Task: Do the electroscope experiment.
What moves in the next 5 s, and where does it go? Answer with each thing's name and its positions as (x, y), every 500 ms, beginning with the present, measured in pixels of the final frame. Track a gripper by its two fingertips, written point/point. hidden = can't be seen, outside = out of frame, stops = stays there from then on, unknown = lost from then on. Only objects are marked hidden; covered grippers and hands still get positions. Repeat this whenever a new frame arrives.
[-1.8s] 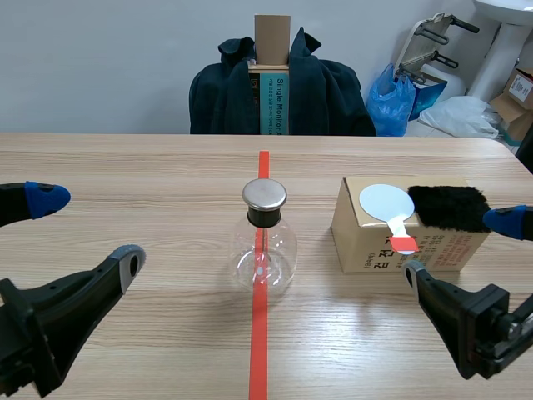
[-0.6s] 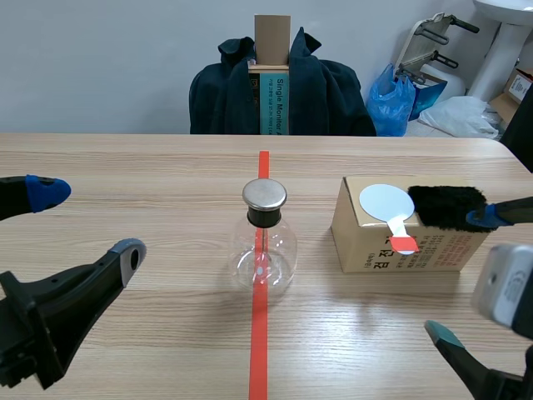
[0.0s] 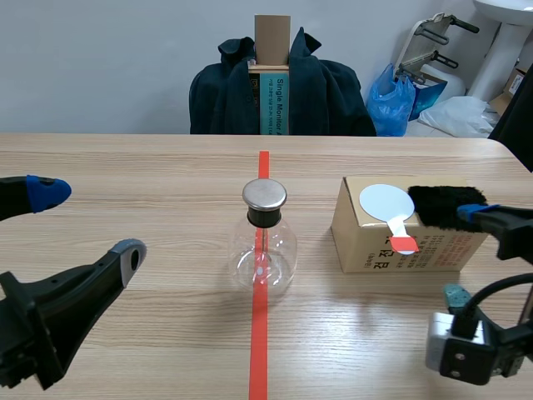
white round paddle with red-taped handle: (390, 213) (390, 213) (390, 213) (390, 213) (390, 213) (440, 132) (512, 12) hidden hidden hidden hidden
robot's left gripper: (64, 194)/(132, 241) (64, 194)/(132, 241) (64, 194)/(132, 241) (64, 194)/(132, 241) (64, 194)/(132, 241) (65, 195)/(132, 242) (100, 234)/(109, 243) (125, 235)/(125, 235) (196, 258)/(196, 258) (215, 257)/(215, 257) (214, 257)/(214, 257)
robot's right gripper: (445, 284)/(462, 213) (398, 280)/(411, 216) (391, 271)/(405, 206) (393, 265)/(407, 201) (400, 234)/(400, 233) (437, 179)/(438, 178) outside outside outside outside outside

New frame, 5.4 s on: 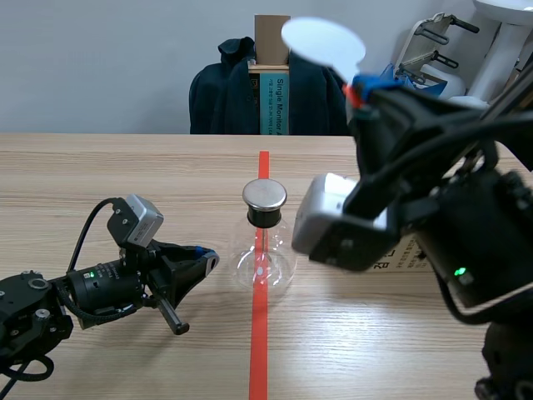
white round paddle with red-taped handle: (330, 55) (325, 152) (306, 175) (272, 188) (259, 197) (276, 197) (321, 179) (335, 175) (294, 188) (267, 201) (276, 196)
robot's right gripper: (360, 85)/(361, 83) (344, 174)/(344, 173) (331, 191)/(331, 190) (298, 208)/(299, 207) (287, 225)/(287, 224) (294, 223)/(295, 221) (350, 197)/(351, 195) (361, 194)/(362, 193) (310, 213)/(310, 212) (294, 223)/(294, 222) (295, 222)/(295, 221)

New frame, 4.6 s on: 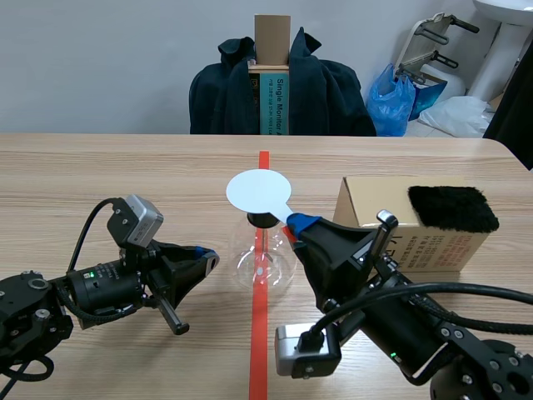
white round paddle with red-taped handle: (266, 202) (278, 195) (343, 171) (469, 58) hidden hidden hidden hidden (499, 168) (478, 191) (457, 214)
robot's left gripper: (214, 257)/(214, 257) (214, 258)/(214, 258) (214, 258)/(214, 258) (214, 258)/(214, 258) (214, 258)/(214, 258) (115, 241)/(129, 271) (35, 242)/(60, 313) stops
robot's right gripper: (294, 223)/(294, 222) (301, 218)/(301, 217) (358, 193)/(358, 192) (456, 126)/(457, 125) outside outside outside outside outside (496, 212)/(496, 211) (470, 243)/(471, 242)

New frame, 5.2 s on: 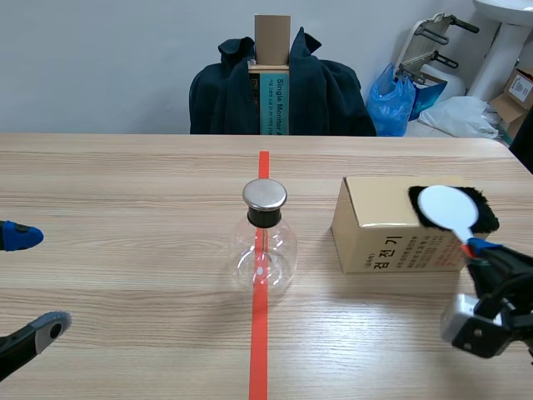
white round paddle with red-taped handle: (453, 218) (446, 218) (440, 218) (449, 217) (464, 215) (451, 217) hidden hidden hidden hidden hidden
robot's left gripper: (36, 241)/(62, 312) (36, 241)/(62, 312) (36, 241)/(62, 312) (37, 241)/(63, 311) (38, 242)/(66, 311) (38, 242)/(66, 311) (38, 242)/(66, 311) (54, 266)/(72, 314) (158, 273)/(158, 273) (196, 272)/(196, 272) (212, 270)/(212, 270)
robot's right gripper: (474, 244)/(475, 243) (472, 247)/(473, 246) (473, 244)/(474, 243) (470, 243)/(471, 241) (462, 244)/(463, 243) (464, 247)/(465, 246) (495, 177)/(496, 176) outside outside outside outside

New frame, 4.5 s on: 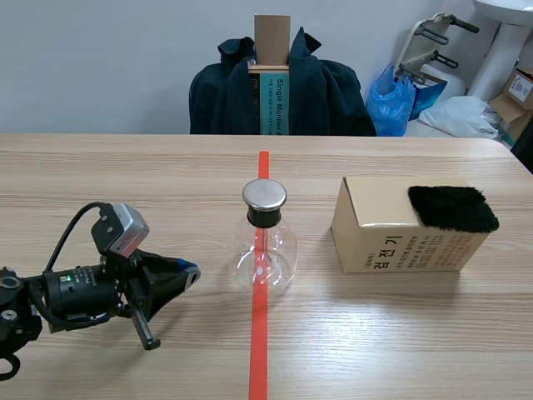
white round paddle with red-taped handle: hidden hidden (320, 82) (309, 140) (288, 178) (270, 197) (278, 194) (312, 180) (327, 177) (283, 192) (269, 199)
robot's left gripper: (196, 272)/(196, 272) (212, 270)/(212, 270) stops
robot's right gripper: outside outside (336, 99)/(337, 98) (323, 175)/(323, 174) (312, 189)/(312, 188) (294, 218)/(294, 217) (296, 216)/(296, 215) (339, 198)/(339, 197) (343, 198)/(343, 197) (306, 213)/(306, 212) (295, 220)/(295, 218)

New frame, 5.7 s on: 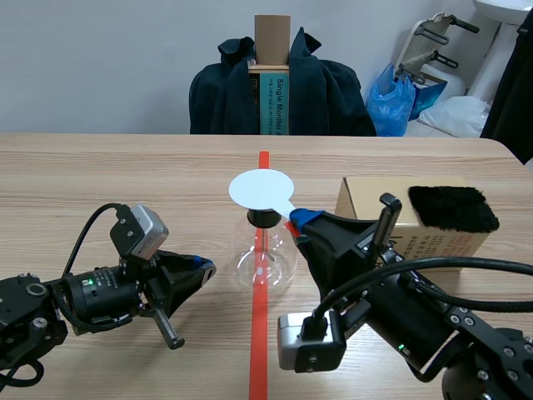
white round paddle with red-taped handle: (269, 199) (284, 191) (305, 184) (328, 176) (315, 181) (294, 189) (272, 198) (272, 198) (279, 194) (308, 184) (345, 173)
robot's right gripper: (295, 220)/(295, 218) (299, 217)/(299, 216) (349, 196)/(349, 194) (355, 194)/(355, 193) (308, 212)/(308, 211) (298, 218)/(298, 217) (298, 218)/(298, 217) (298, 218)/(298, 217) (298, 218)/(298, 217) (334, 200)/(335, 199) (361, 193)/(361, 192)

